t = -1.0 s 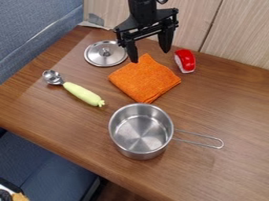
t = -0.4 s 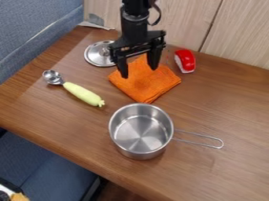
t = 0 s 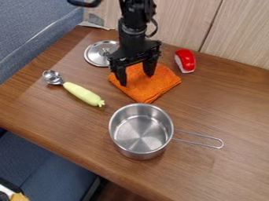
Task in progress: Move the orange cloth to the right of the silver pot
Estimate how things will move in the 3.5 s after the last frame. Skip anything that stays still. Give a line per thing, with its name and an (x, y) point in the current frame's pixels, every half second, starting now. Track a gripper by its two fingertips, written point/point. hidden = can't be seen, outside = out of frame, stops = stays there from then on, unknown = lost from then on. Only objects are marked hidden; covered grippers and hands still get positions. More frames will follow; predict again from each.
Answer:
orange cloth: (145, 78) (145, 78) (155, 83) (176, 101) (189, 114) stops
black robot gripper: (124, 86)/(150, 76) (131, 87)/(155, 78) (141, 92)/(165, 84) (160, 108)/(187, 102) (171, 118)/(200, 113) (168, 112)/(199, 107) (164, 92)/(197, 84) (158, 76)/(193, 65)

